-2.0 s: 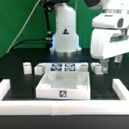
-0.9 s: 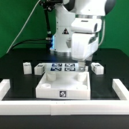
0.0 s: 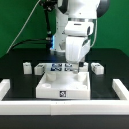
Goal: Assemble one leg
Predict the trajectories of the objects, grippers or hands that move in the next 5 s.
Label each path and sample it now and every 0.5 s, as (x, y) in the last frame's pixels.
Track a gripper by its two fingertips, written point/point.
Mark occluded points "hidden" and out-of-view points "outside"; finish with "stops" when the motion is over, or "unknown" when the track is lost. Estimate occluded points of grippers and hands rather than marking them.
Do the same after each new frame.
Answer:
white square tabletop: (65, 85) (65, 85) (65, 85) (66, 85) (68, 86) (69, 86) (78, 89) (87, 91) (91, 92) stops
gripper: (76, 73)/(80, 68) (68, 78)/(69, 71) (70, 81)/(71, 74) (70, 79)/(71, 76) (71, 78)/(71, 77) (74, 78)/(74, 77) (90, 82)/(90, 82) (92, 84)/(91, 81) (93, 86)/(90, 79) (90, 79)/(91, 73) (92, 67)/(97, 63)

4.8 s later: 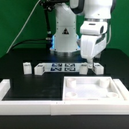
white table leg with tags: (97, 68) (97, 68) (97, 68) (97, 68) (97, 68) (97, 68) (97, 68) (98, 65) (98, 61) (99, 56) (101, 57)
gripper: (92, 68)/(96, 63) (91, 67)/(100, 63) (93, 66)/(108, 64) (91, 66)/(106, 64) (91, 64)/(105, 63) (91, 66)/(106, 64) (90, 69)/(104, 67) (93, 69)/(101, 68) (94, 68)/(100, 68) (96, 55)/(103, 54) (99, 56)/(106, 55)

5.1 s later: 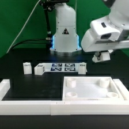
white table leg with tags: (101, 57) (105, 53) (112, 56) (114, 58) (115, 64) (117, 72) (117, 76) (117, 77) (117, 77) (114, 80) (111, 82)
gripper: (99, 56)/(106, 55) (101, 51)/(108, 50) (107, 52)/(116, 52) (107, 56)/(116, 55) (109, 58)/(118, 57) (110, 68)/(119, 67) (111, 72)/(120, 71) (111, 73)/(120, 72) (112, 73)/(121, 72) (106, 75)/(115, 74) (106, 78)/(115, 77)

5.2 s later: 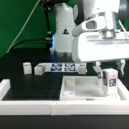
white table leg with tags: (110, 83) (110, 83) (110, 83) (110, 83) (111, 83) (112, 83) (113, 82) (115, 82) (114, 82) stops
gripper: (105, 78)/(116, 77) (101, 78)/(120, 76) (102, 75)/(121, 73) (99, 78)/(118, 74) (100, 78)/(119, 73) (107, 76)/(116, 74) (109, 75)/(119, 76) (112, 74)/(122, 77) (108, 72)/outside (106, 78)/(127, 75) (108, 80)/(123, 73)

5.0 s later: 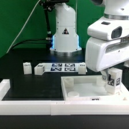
gripper: (108, 80)/(123, 73) (112, 78)/(119, 75) (110, 77)/(121, 77) (110, 76)/(120, 79) (108, 74)/(122, 80) (105, 75)/outside (106, 80)/(128, 76) (111, 79)/(122, 77) (109, 78)/(120, 79) (110, 77)/(119, 81) (110, 76)/(120, 81)

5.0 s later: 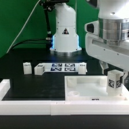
white square tabletop: (92, 91) (92, 91) (92, 91) (92, 90) (91, 90) (91, 91) (92, 91) (92, 91) (92, 91) (91, 91) (89, 90)
white table leg with tags: (115, 84) (115, 84) (115, 84) (114, 84) (113, 84) (113, 85) (115, 85) (115, 85) (114, 85) (113, 85) (110, 85)
gripper: (110, 76)/(120, 81) (107, 76)/outside (107, 82)/(128, 78) (111, 81)/(123, 78) (107, 80)/(119, 80) (109, 80)/(119, 83) (109, 79)/(121, 84) (106, 80)/outside (105, 84)/(126, 79) (107, 83)/(119, 80) (108, 82)/(119, 82)

